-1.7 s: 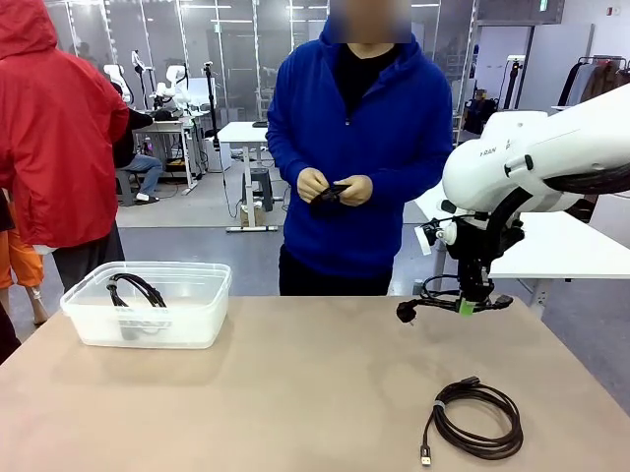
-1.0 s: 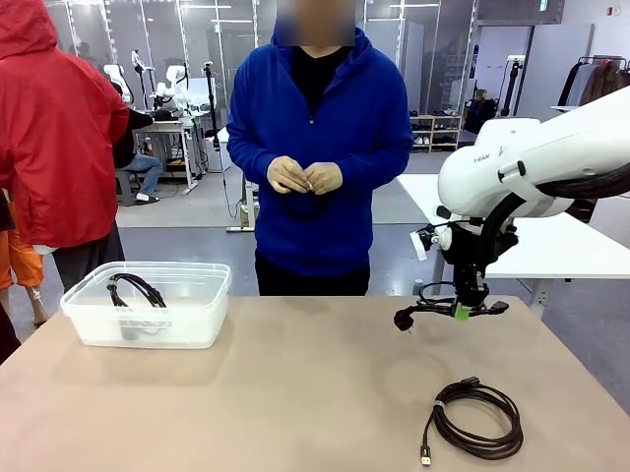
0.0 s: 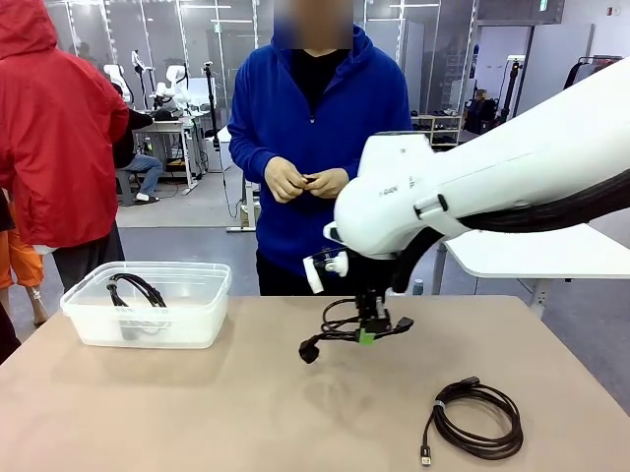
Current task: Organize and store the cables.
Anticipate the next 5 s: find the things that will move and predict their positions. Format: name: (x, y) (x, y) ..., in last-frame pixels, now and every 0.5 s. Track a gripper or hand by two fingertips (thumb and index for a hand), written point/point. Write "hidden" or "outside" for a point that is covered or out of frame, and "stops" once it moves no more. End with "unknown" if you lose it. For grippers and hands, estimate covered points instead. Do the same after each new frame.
black power cord with plug: (351, 327) (312, 348) (299, 360) (295, 370) (297, 374) (299, 379) stops
hand on the left: (306, 180)/(306, 187) (306, 177)/(308, 185) (309, 177)/(311, 184) (312, 177)/(314, 184) (314, 177)/(315, 183) (316, 177)/(316, 183) (316, 177)/(316, 183) (314, 176)/(317, 183) (316, 175)/(318, 181) stops
hand on the right: (305, 176)/(305, 187) (321, 175)/(322, 185) (325, 178)/(328, 187) (326, 181)/(330, 190) (324, 179)/(327, 189) (322, 177)/(323, 187) (320, 175)/(319, 187) (318, 175)/(315, 188) (320, 178)/(316, 187) stops
robot's right gripper: (365, 337)/(368, 344) (313, 359)/(313, 365) (294, 369)/(294, 375) (295, 369)/(293, 388) (297, 361)/(295, 383) (311, 333)/(312, 364) (380, 308)/(386, 342) (467, 318)/(468, 358) (494, 302)/(498, 343) (501, 307)/(503, 347) (500, 302)/(502, 343)

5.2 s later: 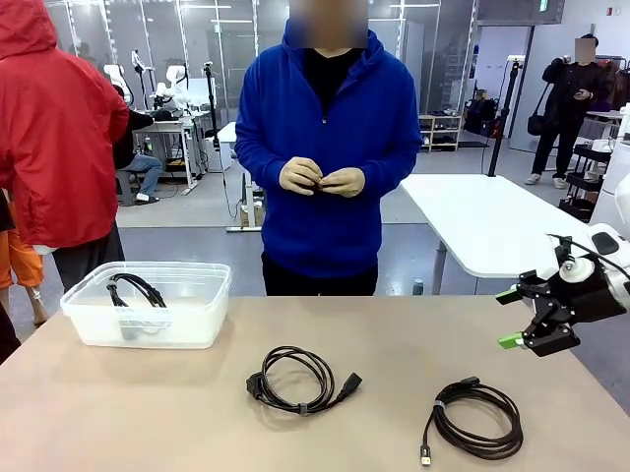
small coiled black USB cable: (320, 192) (320, 187) (320, 185) (322, 185) (326, 184) (331, 179) (339, 177) (353, 185) (386, 196) (406, 203) (420, 217)
hand on the left: (320, 176)/(320, 182) (320, 167)/(322, 174) (321, 160)/(322, 168) (323, 166)/(321, 172) (325, 166)/(324, 172) (331, 161)/(330, 169) (338, 164)/(333, 170) (341, 176)/(343, 184) (369, 189)/(384, 205) (396, 195)/(398, 207) (377, 233)/(375, 243)
hand on the right: (322, 179)/(321, 188) (324, 171)/(321, 177) (325, 164)/(320, 172) (327, 166)/(322, 173) (331, 165)/(326, 172) (339, 162)/(336, 169) (350, 164)/(346, 172) (363, 180)/(357, 192) (398, 190)/(396, 201) (422, 201)/(408, 209) (443, 218)/(422, 220)
robot's left gripper: outside outside/(44, 349) (11, 384)/(80, 345) (73, 355)/(114, 316) (90, 349)/(127, 310) (89, 339)/(121, 300) (156, 359)/(168, 318) (205, 376)/(209, 331) (206, 376)/(212, 330) (269, 404)/(265, 356) (298, 404)/(291, 358)
robot's right gripper: (501, 303)/(503, 343) (501, 303)/(503, 343) (526, 277)/(532, 319) outside outside outside outside stops

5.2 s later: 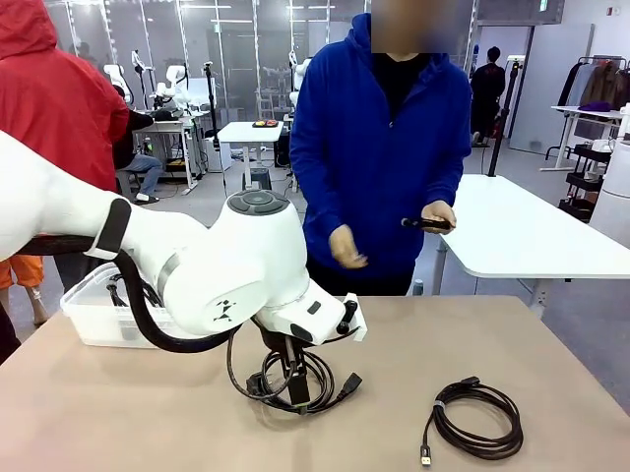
black power cord with plug: (300, 382) (300, 382) (300, 382) (300, 382) (304, 383) (303, 367) (301, 346) (296, 332) (278, 311) (211, 271) (150, 273)
small coiled black USB cable: (427, 223) (455, 259) (451, 286) (447, 314) (452, 335) (460, 342) stops
hand on the left: (362, 257)/(362, 265) outside outside (285, 254)/(279, 264) outside outside outside outside outside (294, 287)/(289, 295) (296, 275)/(292, 281)
hand on the right: (453, 224)/(431, 224) (488, 260)/(465, 258) (486, 289)/(464, 285) (484, 318)/(463, 313) (488, 331)/(470, 334) (489, 326)/(495, 345) (473, 306)/(484, 321) (427, 277)/(433, 287) (391, 254)/(393, 260) (396, 258)/(397, 265) (405, 279)/(407, 285)
robot's left gripper: (302, 401)/(295, 356) (303, 420)/(298, 376) (297, 416)/(296, 401) (303, 408)/(302, 408) (309, 415)/(308, 407) (305, 387)/(305, 380) (293, 340)/(294, 332) (285, 324)/(287, 317) (277, 315)/(280, 308) (191, 269)/(198, 263) (116, 274)/(125, 268)

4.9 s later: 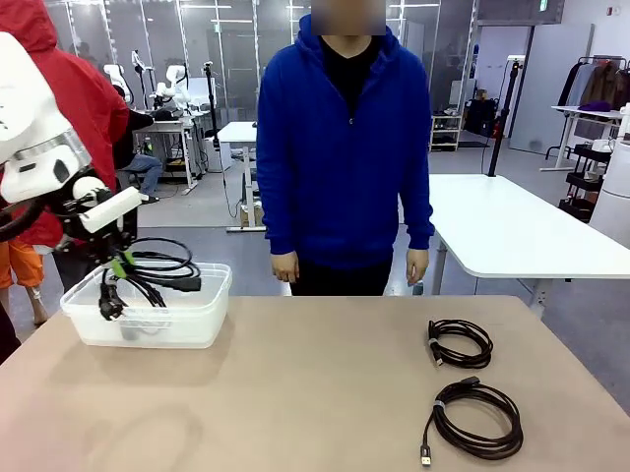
black power cord with plug: (152, 272) (146, 274) (150, 271) (160, 264) (155, 280) (143, 317) stops
bundled black cable: (137, 306) (137, 306) (137, 306) (137, 306) (136, 309) (135, 320) stops
hand on the left: (297, 276)/(293, 282) (290, 272)/(286, 278) (268, 272)/(263, 279) (236, 276)/(231, 284) (239, 280)/(234, 287) (249, 279)/(244, 284) (259, 280)/(254, 285) stops
hand on the right: (408, 278)/(411, 285) (390, 280)/(391, 287) (367, 282)/(368, 289) (342, 286)/(344, 293) (338, 287)/(341, 293) (350, 288)/(354, 293) (355, 288)/(359, 293) (358, 288)/(362, 293) (357, 289)/(360, 293) stops
robot's left gripper: (126, 273)/(134, 267) (113, 276)/(122, 270) (126, 266)/(134, 260) (147, 258)/(153, 253) (142, 282)/(147, 277) (126, 309)/(147, 285) (126, 300)/(149, 274) stops

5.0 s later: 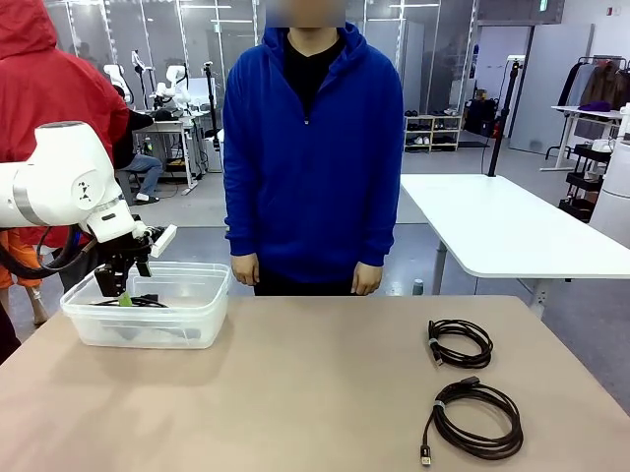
robot's left gripper: (126, 303)/(146, 276) (126, 303)/(146, 276) (123, 290)/(143, 263) (95, 256)/(102, 231) (51, 260)/(51, 237) (35, 263)/(34, 239) (36, 261)/(36, 237) (27, 265)/(31, 240) outside outside outside
robot's right gripper: outside outside outside (561, 299)/(584, 335) (475, 319)/(492, 355) (478, 325)/(496, 362) (483, 325)/(501, 362) (482, 325)/(498, 361) (473, 323)/(482, 355) (469, 330)/(474, 362) (449, 351)/(456, 384)

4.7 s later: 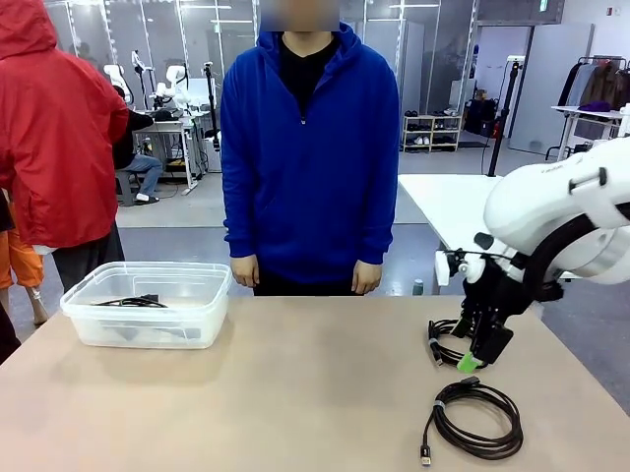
hand on the left: (259, 281)/(253, 287) (256, 281)/(250, 286) (253, 280)/(247, 286) (250, 278)/(246, 283) (245, 275)/(242, 280) (241, 271)/(239, 277) (242, 270)/(239, 276) (245, 271)/(242, 276) (248, 271)/(244, 277) (250, 274)/(246, 279) (252, 276)/(247, 281)
robot's right gripper: (458, 339)/(464, 372) (448, 352)/(456, 386) (448, 352)/(456, 386) (449, 352)/(457, 386) (447, 374)/(445, 408) (445, 379)/(441, 414) (458, 386)/(438, 417) (472, 408)/(424, 405) (477, 411)/(427, 400) (473, 417)/(422, 405) (466, 423)/(415, 404)

